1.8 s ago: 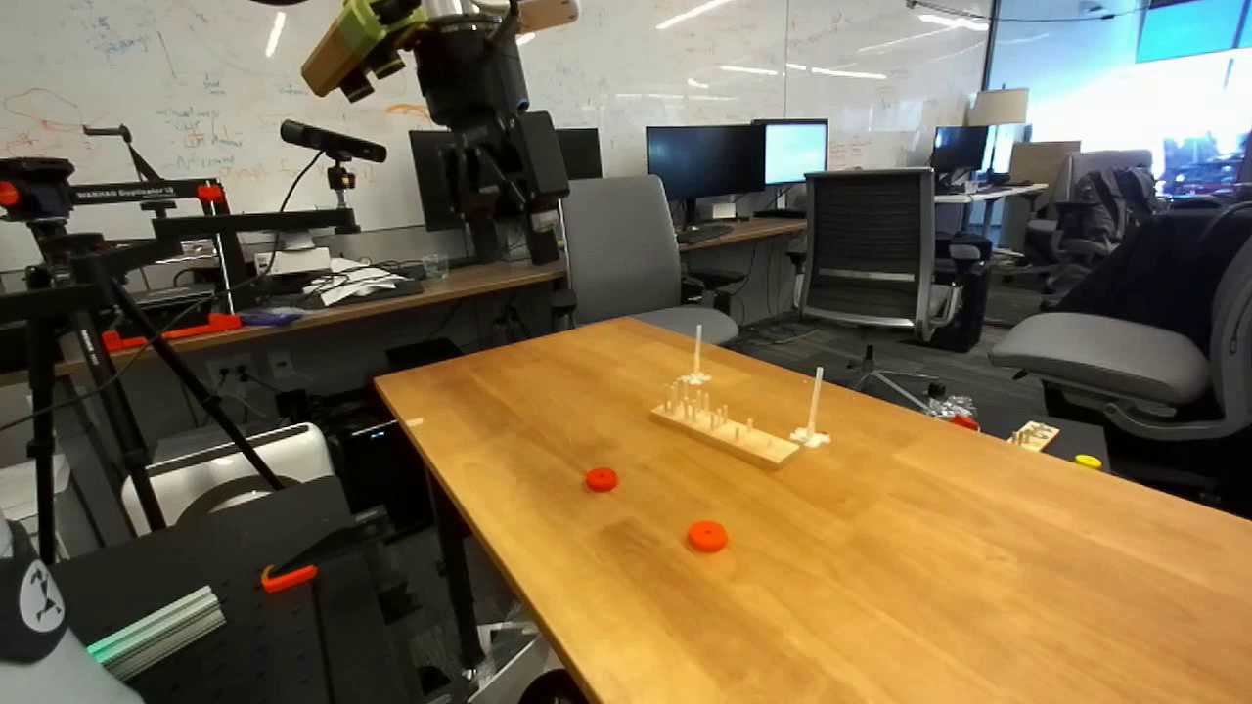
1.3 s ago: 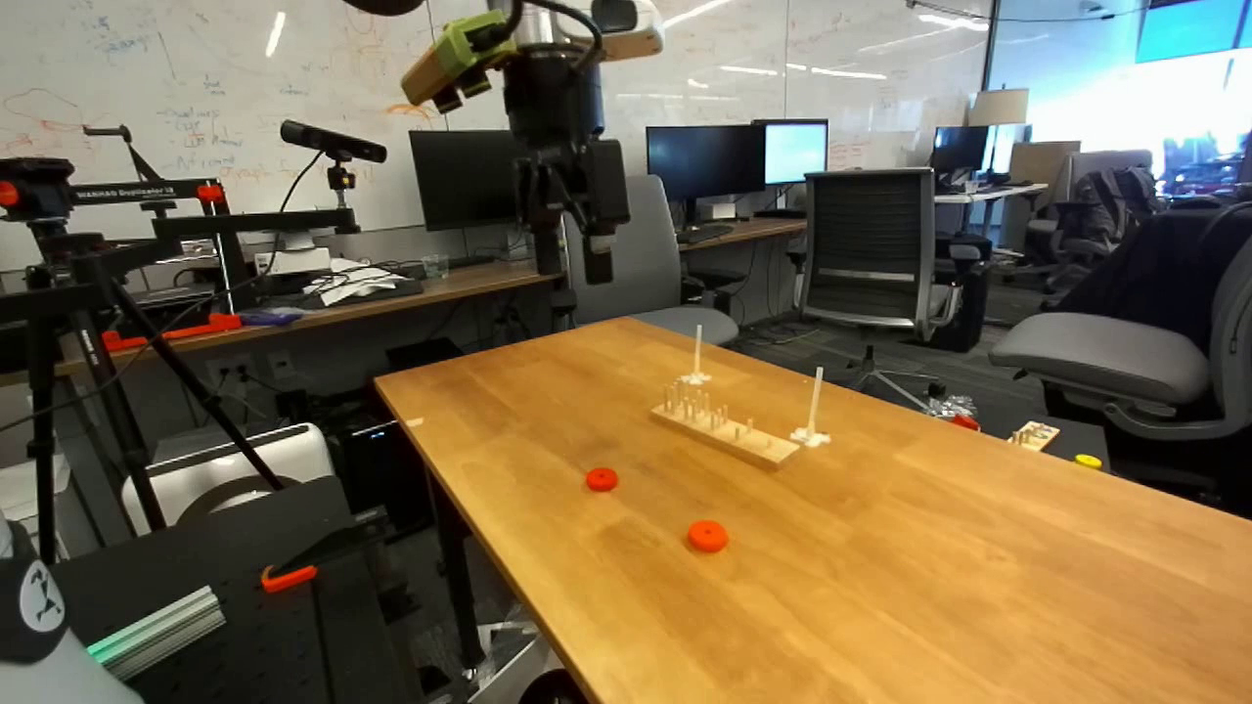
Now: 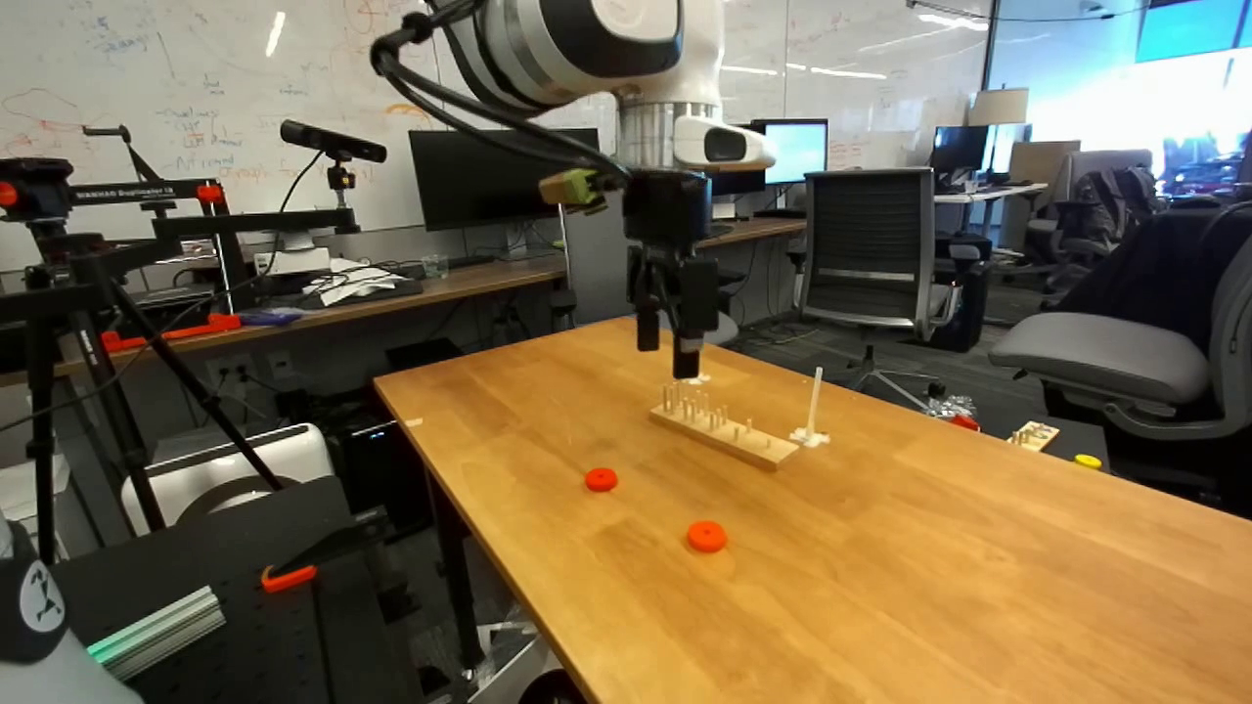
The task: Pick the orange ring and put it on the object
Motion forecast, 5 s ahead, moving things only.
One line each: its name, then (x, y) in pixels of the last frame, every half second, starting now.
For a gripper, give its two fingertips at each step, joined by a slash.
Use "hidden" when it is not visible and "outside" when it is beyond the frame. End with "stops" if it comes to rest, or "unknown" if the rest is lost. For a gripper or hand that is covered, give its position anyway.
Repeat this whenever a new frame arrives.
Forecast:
gripper: (684, 375)/(647, 350) (739, 490)/(698, 456) (738, 544)/(688, 512) (762, 523)/(690, 511) (749, 469)/(666, 478) (753, 454)/(666, 466) (702, 496)/(611, 500) (688, 501)/(599, 502) (727, 490)/(640, 485) (748, 525)/(663, 516) (752, 542)/(680, 533)

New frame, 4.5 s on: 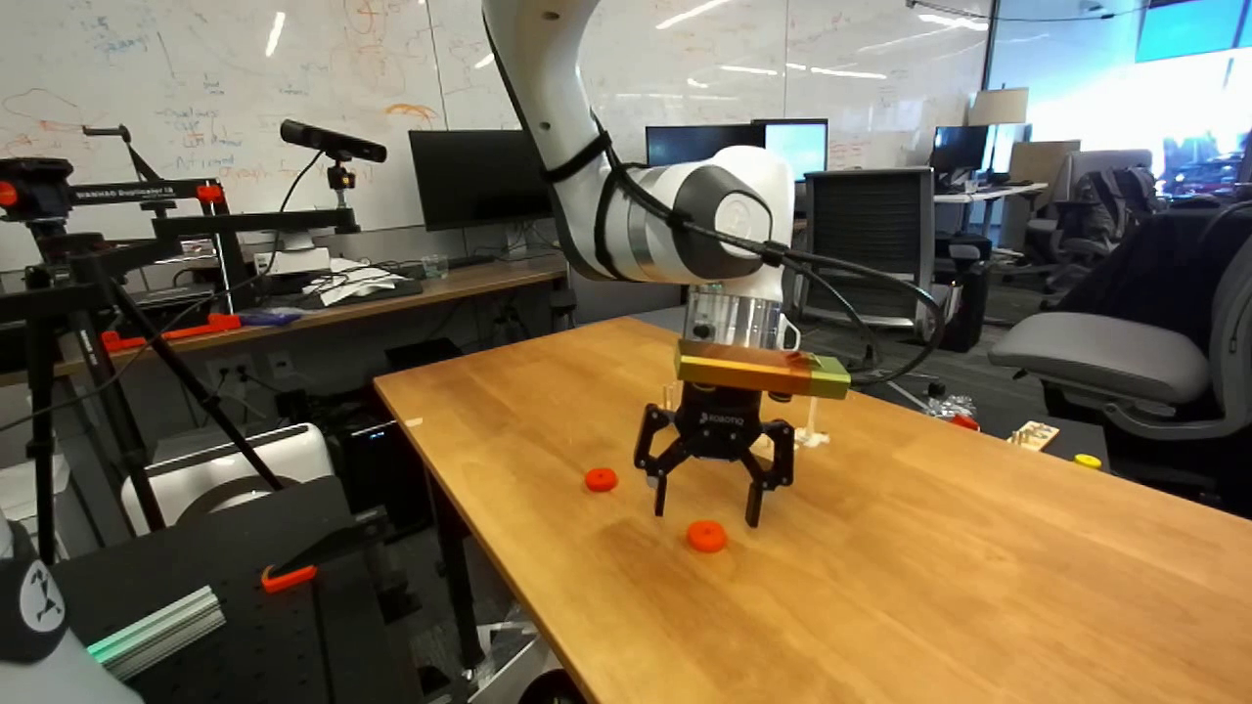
orange ring: (706, 536) (707, 540) (708, 544) (701, 525) (693, 459) (696, 402) (715, 386) (729, 399) (737, 408) (737, 415) (734, 420)
gripper: (748, 523)/(662, 514) (753, 542)/(677, 532) (734, 553)/(693, 545) (721, 546)/(679, 536) (712, 470)/(673, 461) (714, 407)/(677, 399) (735, 396)/(700, 387) (749, 412)/(716, 402) (756, 421)/(723, 410) (756, 430)/(724, 418) (749, 434)/(718, 422)

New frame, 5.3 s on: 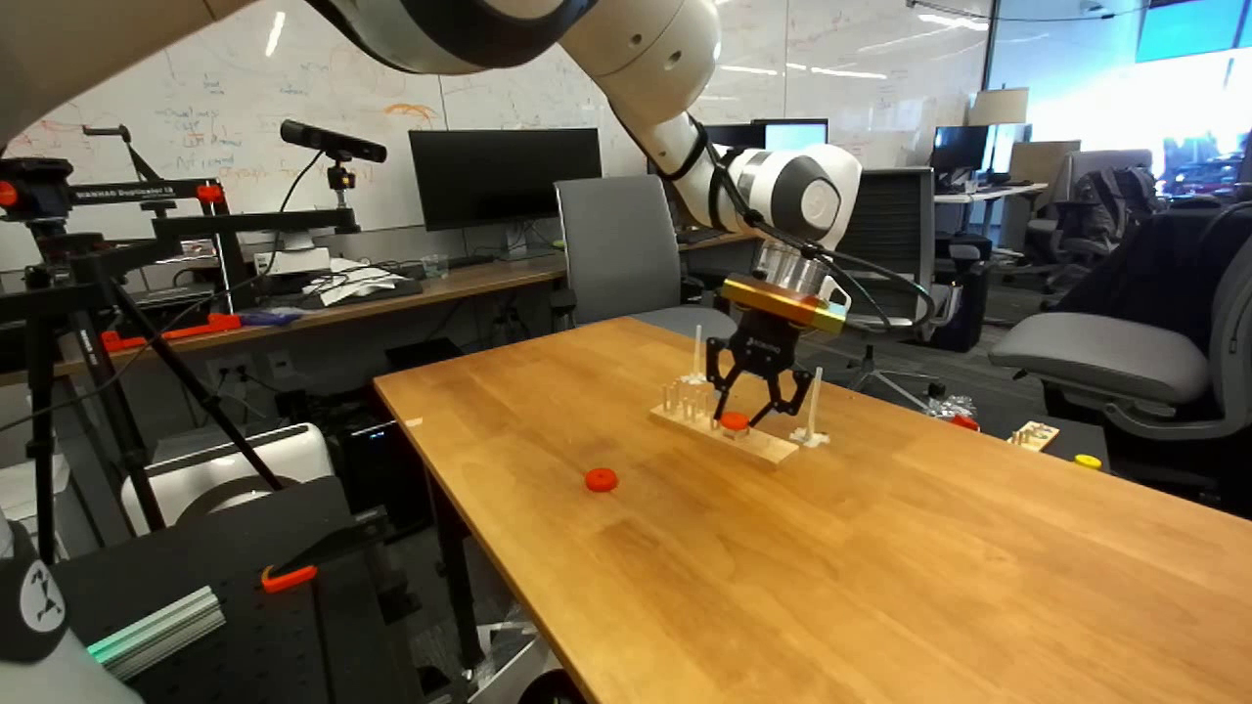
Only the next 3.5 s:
gripper: (751, 434)/(720, 422) (753, 435)/(722, 423) (754, 444)/(723, 431) (762, 451)/(715, 431) (782, 420)/(715, 394) (804, 364)/(729, 344) (803, 329)/(723, 318) (777, 326)/(697, 315)

